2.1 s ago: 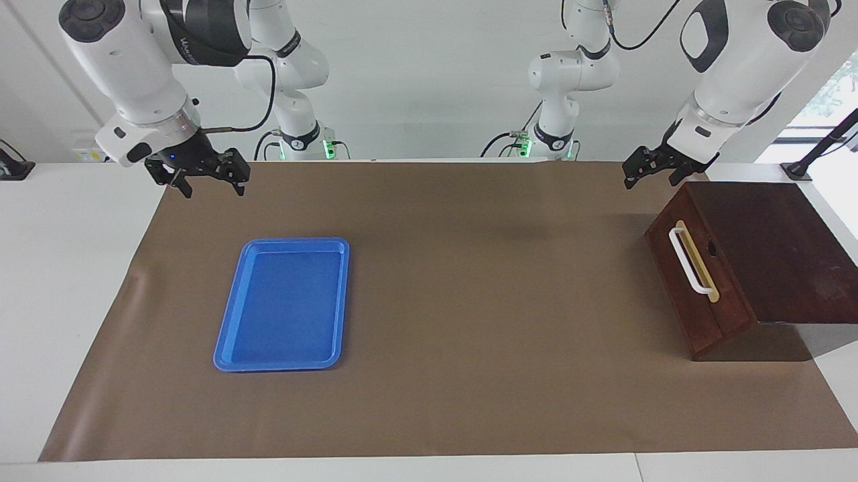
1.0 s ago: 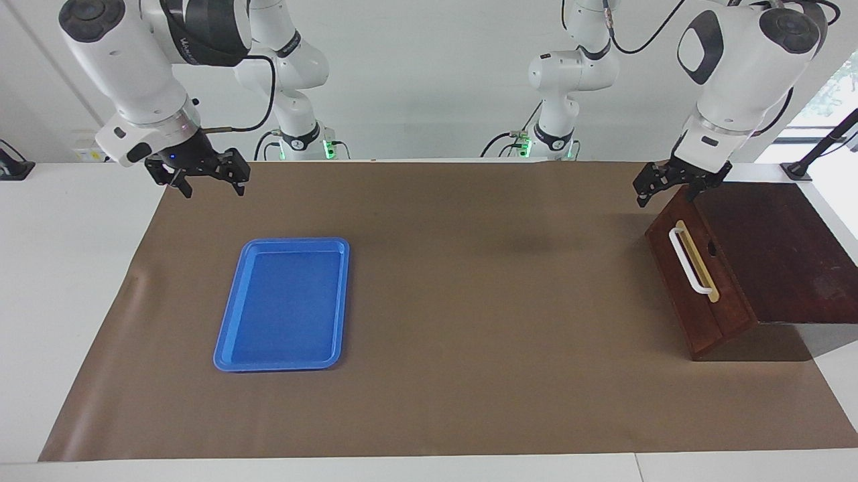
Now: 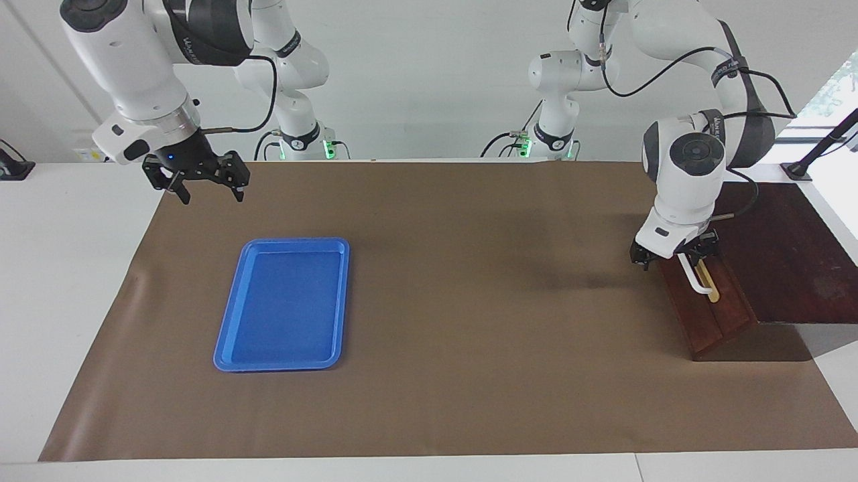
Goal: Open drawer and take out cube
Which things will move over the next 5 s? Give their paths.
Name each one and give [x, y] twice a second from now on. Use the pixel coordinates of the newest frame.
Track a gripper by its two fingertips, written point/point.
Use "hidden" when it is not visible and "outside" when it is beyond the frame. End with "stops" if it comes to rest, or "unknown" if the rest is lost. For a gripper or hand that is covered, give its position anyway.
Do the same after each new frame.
yellow cube: hidden hidden hidden hidden [689, 253] [674, 254] [662, 255] stops
wooden drawer with white handle: [741, 265] [741, 265] [740, 265] [731, 265] [703, 265] [688, 265] [677, 265] stops
robot's left gripper: [648, 268]/[693, 263] [646, 275]/[691, 271] [651, 279]/[696, 275] [641, 288]/[684, 280] [598, 284]/[640, 276] [588, 282]/[629, 274] [571, 281]/[611, 272] [568, 273]/[609, 261] [641, 267]/[670, 242] [693, 276]/[689, 239] [679, 272]/[666, 238]
robot's right gripper: [189, 200]/[239, 198] [187, 201]/[236, 199] [211, 221]/[246, 239] [296, 237]/[309, 268] [338, 234]/[336, 272] [355, 237]/[354, 275] [383, 250]/[390, 288] [387, 251]/[395, 289] [385, 253]/[392, 290] [377, 255]/[383, 292] [385, 257]/[388, 294]

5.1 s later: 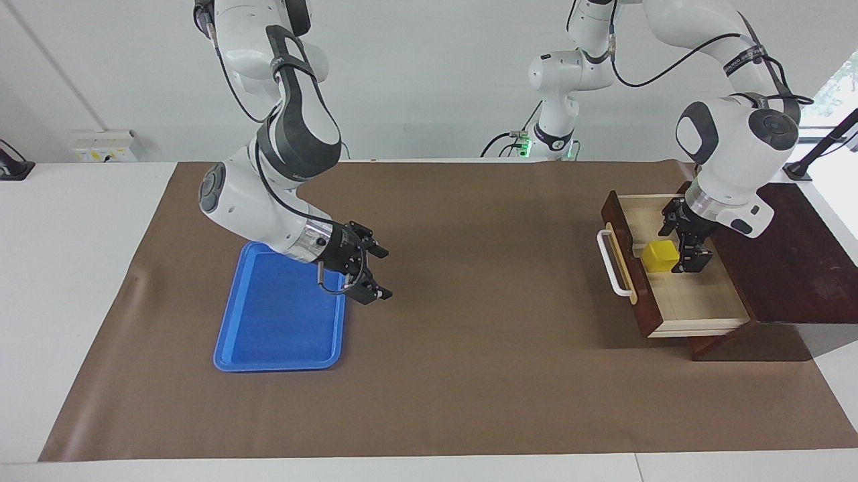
yellow cube: [660, 256] [657, 256] [660, 252] [666, 250] [587, 244] [524, 243] [487, 249] [486, 250] [480, 248] stops
robot's left gripper: [678, 271]/[665, 237] [669, 270]/[656, 238] [670, 265]/[660, 247] [680, 264]/[669, 243] [595, 261]/[585, 240] [519, 250]/[507, 230] [500, 261]/[487, 242] [500, 262]/[487, 243] [490, 259]/[480, 240] stops
robot's right gripper: [385, 257]/[388, 295] [392, 256]/[396, 293] [399, 256]/[404, 292] [394, 258]/[398, 294] [388, 260]/[392, 297] [401, 249]/[409, 285] [421, 242]/[431, 277] [431, 239]/[443, 272] [441, 250]/[456, 282] [456, 243]/[474, 273] [459, 241]/[474, 272]

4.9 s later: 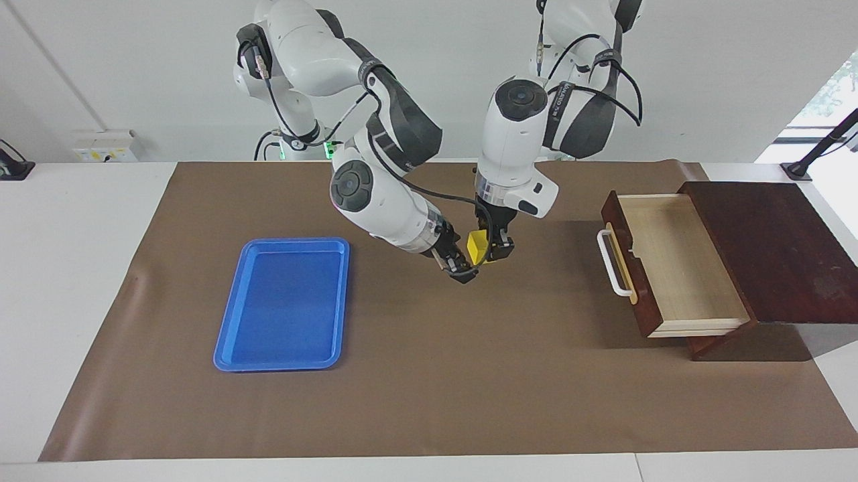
yellow cube: [480, 246] [480, 246] [480, 246] [480, 246] [482, 247] [483, 249] [486, 255] [482, 260] [443, 281] [362, 299] [305, 307]
wooden drawer with white handle: [674, 265] [674, 265] [674, 265] [674, 265] [674, 265] [674, 265] [674, 265] [674, 265] [674, 265] [678, 265] [695, 265]
robot's left gripper: [492, 260]/[484, 240] [492, 260]/[484, 240] [492, 260]/[484, 240] [494, 261]/[485, 241] [495, 261]/[486, 241] [497, 263]/[488, 241] [520, 268]/[503, 234] [598, 283]/[580, 246] [619, 280]/[604, 244] [632, 278]/[620, 242] [653, 277]/[642, 241]
robot's right gripper: [457, 242]/[473, 273] [466, 237]/[480, 269] [469, 235]/[483, 267] [474, 241]/[482, 263] [475, 242]/[483, 263] [476, 245]/[484, 266] [475, 250]/[483, 271] [471, 253]/[478, 275] [434, 275]/[439, 298] [353, 292]/[355, 316] [303, 297]/[301, 321]

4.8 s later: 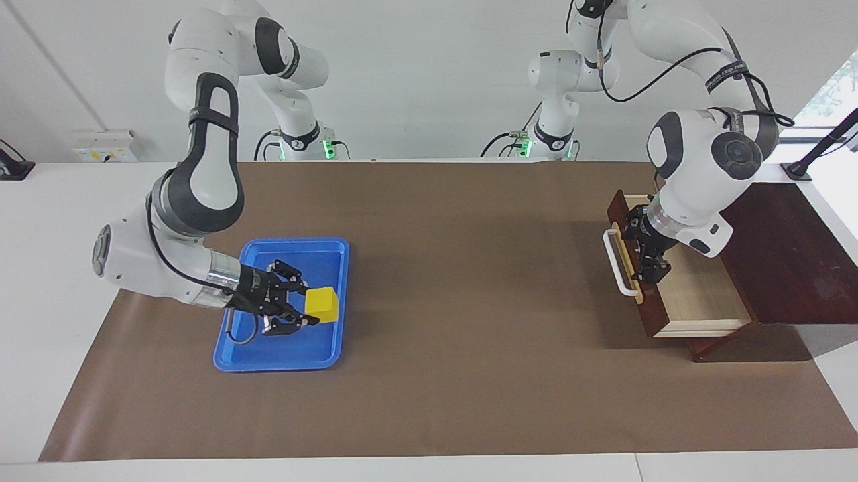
yellow cube: [320, 305] [291, 309] [287, 302] [284, 295] stops
wooden drawer with white handle: [681, 265] [709, 265] [727, 265] [741, 265] stops
robot's left gripper: [637, 278]/[626, 241] [673, 276]/[661, 240] [713, 274]/[698, 239] [713, 274]/[699, 238] [704, 260]/[696, 224] [661, 224]/[680, 197] [631, 202]/[667, 188] [630, 186]/[671, 181] stops
robot's right gripper: [318, 297]/[319, 321] [287, 299]/[284, 322] [281, 292]/[278, 313] [282, 288]/[280, 309] [284, 286]/[282, 306] [282, 279]/[280, 310] [280, 251]/[284, 284] [254, 199]/[273, 225] [200, 189]/[244, 196] stops

